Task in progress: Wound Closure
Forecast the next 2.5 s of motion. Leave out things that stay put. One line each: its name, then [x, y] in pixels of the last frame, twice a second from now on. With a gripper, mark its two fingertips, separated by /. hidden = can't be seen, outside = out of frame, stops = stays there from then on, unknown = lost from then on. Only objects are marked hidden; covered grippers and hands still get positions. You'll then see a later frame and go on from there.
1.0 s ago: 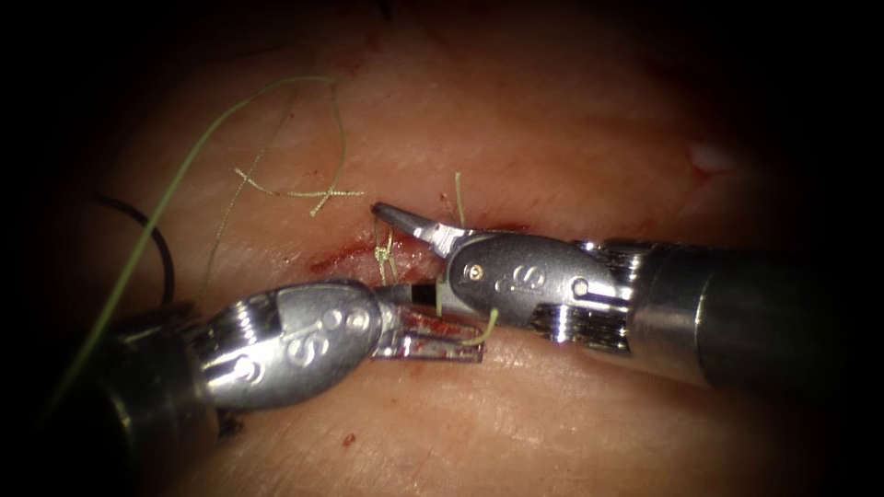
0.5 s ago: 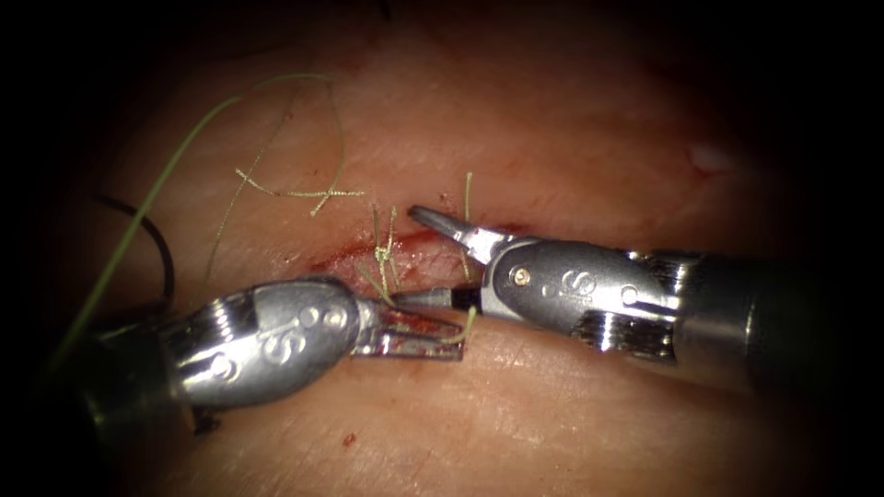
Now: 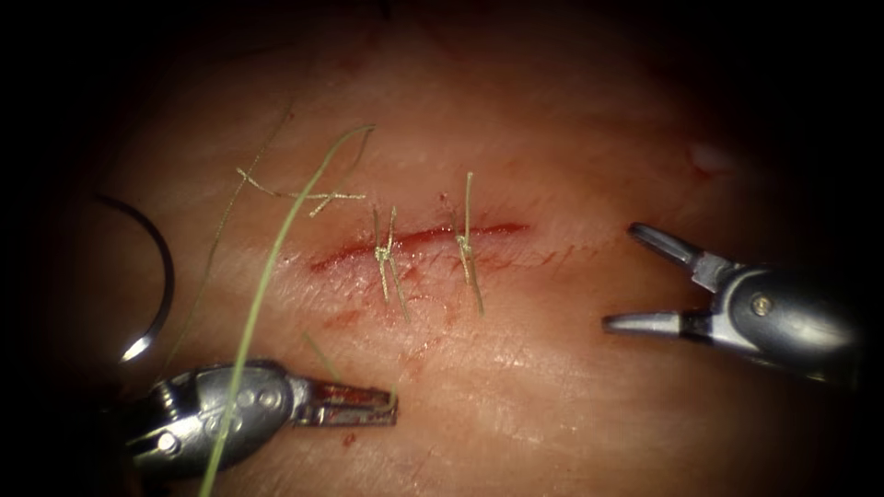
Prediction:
green suture thread: [276, 304] [293, 329] [274, 318] stops
left gripper: [396, 399]/[395, 417] [354, 389]/[334, 494] [258, 287]/[240, 393] [340, 232]/[343, 302] [338, 246]/[335, 341] [337, 257]/[329, 373]
right gripper: [631, 228]/[604, 323] [663, 233]/[635, 326] [664, 240]/[637, 334] [644, 236]/[613, 334] [637, 239]/[607, 339] [631, 242]/[602, 344]

